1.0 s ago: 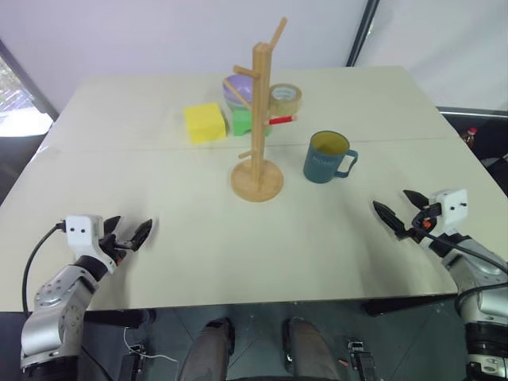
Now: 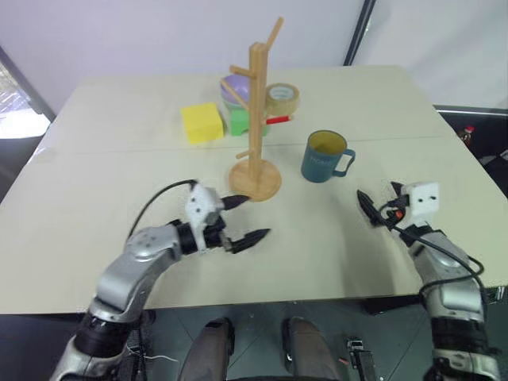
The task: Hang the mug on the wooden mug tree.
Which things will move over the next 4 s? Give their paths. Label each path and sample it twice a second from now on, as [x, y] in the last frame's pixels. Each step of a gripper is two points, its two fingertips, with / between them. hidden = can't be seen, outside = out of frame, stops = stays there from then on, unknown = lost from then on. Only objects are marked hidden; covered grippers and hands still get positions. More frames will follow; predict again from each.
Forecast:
teal mug with yellow interior: [326, 156] [326, 156] [326, 158] [325, 162] [306, 160] [286, 152] [281, 148] [275, 149] [273, 150]
left gripper: [250, 198]/[271, 229] [252, 191]/[274, 221] [251, 189]/[274, 218] [247, 189]/[270, 217] [225, 175]/[249, 203] [208, 161]/[231, 190] [208, 159]/[231, 190] [196, 164]/[221, 191] [165, 178]/[194, 194]
right gripper: [357, 190]/[391, 182] [345, 178]/[376, 174] [340, 170]/[360, 169] [341, 166]/[347, 164] [324, 148]/[328, 144] [303, 129]/[305, 123] [297, 125]/[299, 120] [301, 133]/[307, 125] [324, 150]/[341, 135]

